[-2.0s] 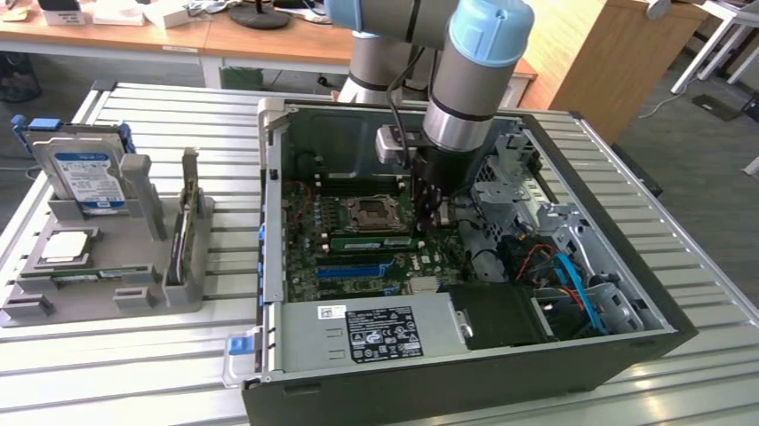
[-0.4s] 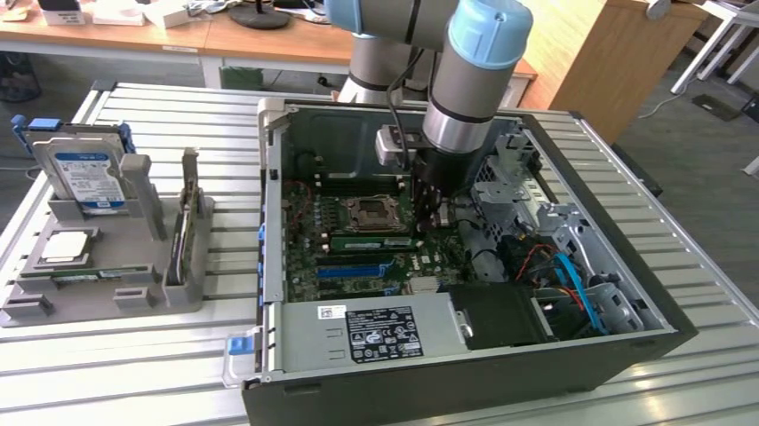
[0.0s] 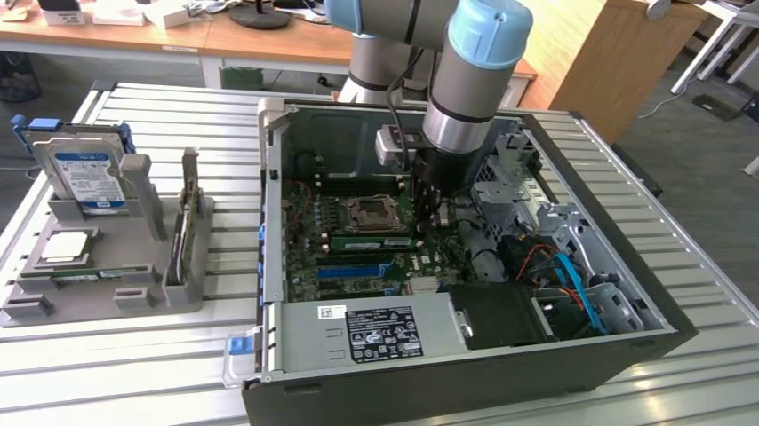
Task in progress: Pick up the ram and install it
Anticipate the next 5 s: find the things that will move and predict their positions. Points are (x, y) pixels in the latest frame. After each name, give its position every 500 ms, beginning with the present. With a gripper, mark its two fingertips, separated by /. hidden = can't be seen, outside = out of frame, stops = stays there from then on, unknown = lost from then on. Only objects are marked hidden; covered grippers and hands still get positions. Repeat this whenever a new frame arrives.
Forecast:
black two-finger gripper: (417, 240)/(417, 235) (418, 239)/(418, 234) (420, 236)/(420, 231) (422, 232)/(422, 227) (422, 231)/(422, 226) (415, 231)/(415, 226) (406, 231)/(406, 226) (394, 231)/(394, 227) (383, 232)/(383, 227) (374, 232)/(374, 228) (366, 233)/(366, 228)

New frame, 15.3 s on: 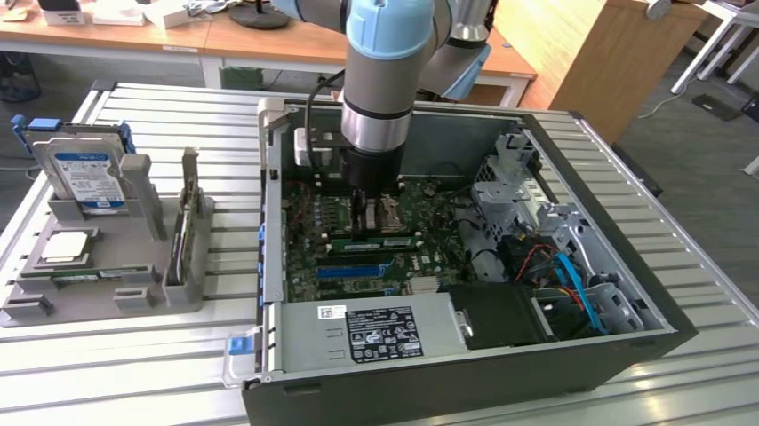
black two-finger gripper: (359, 243)/(359, 238) (359, 241)/(359, 236) (360, 237)/(360, 233) (361, 234)/(361, 230) (366, 233)/(366, 228) (373, 233)/(373, 228) (381, 233)/(381, 228) stops

